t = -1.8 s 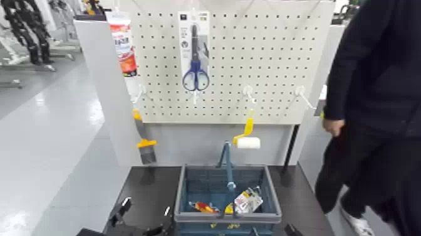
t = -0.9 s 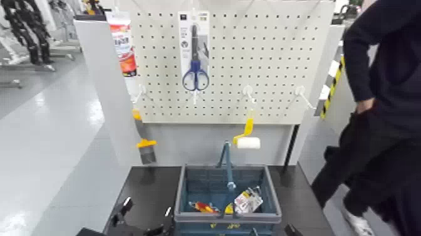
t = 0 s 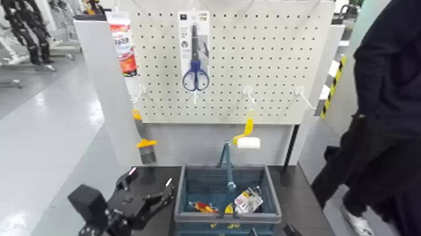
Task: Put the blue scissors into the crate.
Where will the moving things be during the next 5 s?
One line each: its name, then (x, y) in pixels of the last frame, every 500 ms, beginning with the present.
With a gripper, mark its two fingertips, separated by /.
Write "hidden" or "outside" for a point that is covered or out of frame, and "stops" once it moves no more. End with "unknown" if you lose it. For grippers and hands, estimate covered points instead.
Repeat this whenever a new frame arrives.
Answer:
packaged blue scissors: (194, 51) (194, 51) (194, 51) (194, 51) (194, 51) (194, 51) (194, 51) (194, 51) (193, 50) (194, 46) (197, 41)
robot's left gripper: (137, 174)/(172, 184) (145, 145)/(175, 156) (149, 116)/(176, 127) (157, 93)/(182, 105) (164, 71)/(187, 84) (169, 54)/(191, 68) (176, 51)/(195, 65) (184, 50)/(198, 60) (195, 52)/(197, 53) (195, 50)/(196, 50) (199, 43)/(200, 43)
robot's right gripper: (251, 234)/(287, 228) (250, 234)/(285, 228) (249, 233)/(284, 226) (248, 232)/(282, 225) (246, 231)/(281, 224) stops

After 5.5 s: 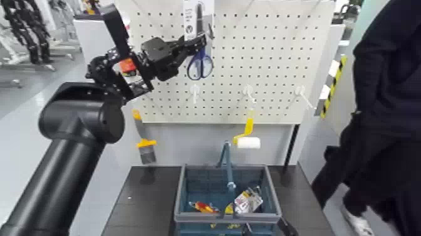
packaged blue scissors: (199, 36) (202, 59) (204, 82) (203, 107) (199, 134) (201, 153) (204, 162) (209, 181) (213, 196) (215, 200) (217, 205)
robot's left gripper: (203, 38)/(203, 38) (208, 49)/(209, 50) (210, 80)/(210, 81) (204, 111)/(205, 111) (203, 135)/(203, 135) (204, 155)/(204, 155) (208, 162)/(208, 162) (208, 166)/(209, 166) (201, 163)/(212, 171) (193, 160)/(210, 173) (186, 156)/(207, 171)

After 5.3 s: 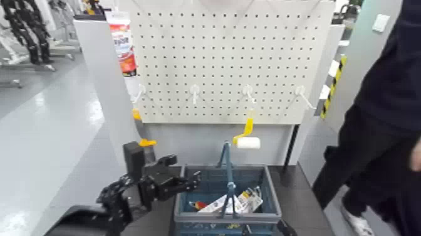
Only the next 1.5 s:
robot's left gripper: (175, 160)/(199, 176) (149, 180)/(181, 195) (136, 200)/(173, 211) (136, 205)/(174, 214)

